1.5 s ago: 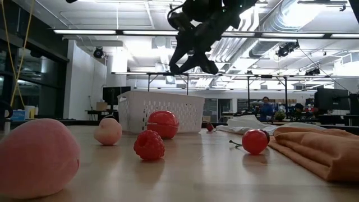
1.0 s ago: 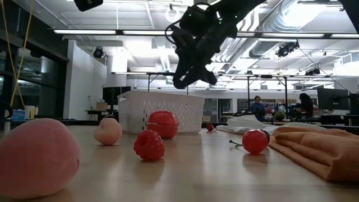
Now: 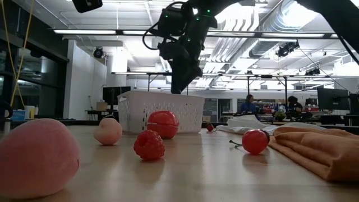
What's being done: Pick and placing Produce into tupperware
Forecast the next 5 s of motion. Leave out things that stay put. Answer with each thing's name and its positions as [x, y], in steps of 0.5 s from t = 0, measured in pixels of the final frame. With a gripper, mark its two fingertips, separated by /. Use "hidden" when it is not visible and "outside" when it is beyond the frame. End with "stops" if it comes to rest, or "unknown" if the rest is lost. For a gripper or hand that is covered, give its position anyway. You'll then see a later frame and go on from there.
robot's right gripper: [174, 92]/[177, 94] [172, 92]/[177, 95] [181, 87]/[186, 89] [197, 89]/[202, 90] [201, 99]/[208, 100] [206, 112]/[214, 113] [204, 111]/[212, 113] [202, 112]/[211, 114] [205, 116]/[213, 117] [205, 121]/[213, 123] [206, 125]/[214, 126]

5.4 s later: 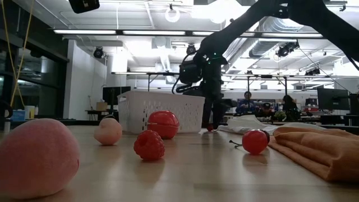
small dark red cherry: [210, 127] [210, 127] [211, 126] [211, 125] [200, 100] [188, 75] [176, 82] [169, 89] [170, 91] [171, 91] hidden
robot's right gripper: [206, 128]/[215, 129] [206, 128]/[214, 129] [208, 128]/[212, 129] [210, 126]/[215, 126] [208, 105]/[212, 106] [186, 73]/[190, 77] [168, 73]/[172, 78] [166, 88]/[170, 92] [168, 90]/[172, 93] stops

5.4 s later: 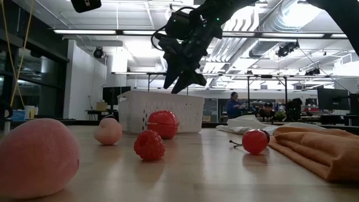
robot's left gripper: outside outside outside outside outside outside outside outside outside outside [107, 6]/[107, 6]
robot's right gripper: [165, 88]/[172, 94] [170, 65]/[175, 70] [200, 62]/[202, 66] [225, 44]/[226, 50] [257, 57]/[259, 65] [261, 70]/[266, 78] [249, 70]/[259, 79] [251, 69]/[258, 79] [265, 65]/[257, 75] [284, 71]/[263, 75] [270, 99]/[250, 99]

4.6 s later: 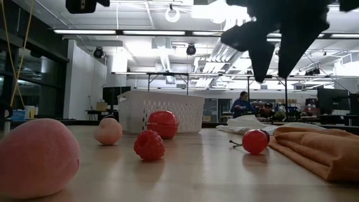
dark red cherry with curved stem: [261, 138] [261, 138] [261, 138] [261, 138] [259, 138] [258, 134] [248, 115] [229, 84] [202, 66] [188, 53] [181, 53]
robot's left gripper: outside [106, 10]/[106, 9] [101, 13]/[101, 12] [100, 12]/[100, 12] [98, 13]/[98, 13] [98, 13]/[98, 13] [99, 13]/[99, 13] [99, 11]/[99, 11] [100, 11]/[100, 11] stops
robot's right gripper: [283, 79]/[263, 83] [272, 104]/[251, 104] [273, 121]/[252, 120] [269, 136]/[249, 134] [268, 144]/[253, 141] [266, 143]/[255, 142] [260, 120]/[250, 119] [234, 89]/[228, 90] [204, 68]/[201, 69] [188, 55]/[187, 57] [182, 54]/[182, 56]

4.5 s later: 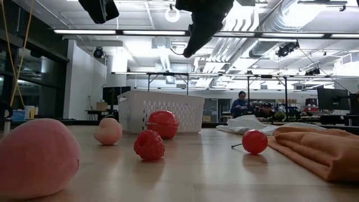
dark red cherry with curved stem: [188, 53] [181, 53] [174, 53] [167, 52] hidden hidden hidden hidden hidden hidden hidden
robot's left gripper: [102, 10]/[101, 10] [102, 10]/[101, 10] [102, 10]/[101, 10] [110, 5]/[110, 5] [110, 5]/[110, 5] [110, 5]/[110, 5] [110, 5]/[110, 5] [110, 5]/[110, 4] [111, 5]/[110, 4] outside outside
robot's right gripper: [188, 55]/[187, 57] [182, 54]/[182, 56] [171, 48]/[172, 50] [165, 53]/[166, 55] [161, 78]/[162, 80] [160, 95]/[162, 96] [160, 103]/[162, 105] [160, 103]/[162, 105] [160, 103]/[162, 105] [171, 81]/[173, 84] [194, 55]/[195, 58]

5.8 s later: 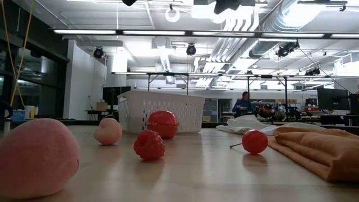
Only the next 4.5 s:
robot's right gripper: [219, 6]/[216, 15] [240, 6]/[233, 17] [243, 26]/[232, 35] [239, 42]/[242, 52] [254, 74]/[270, 80] [248, 99]/[269, 104] [243, 121]/[277, 125] [239, 144]/[273, 147] [235, 144]/[268, 147] [236, 144]/[270, 147]

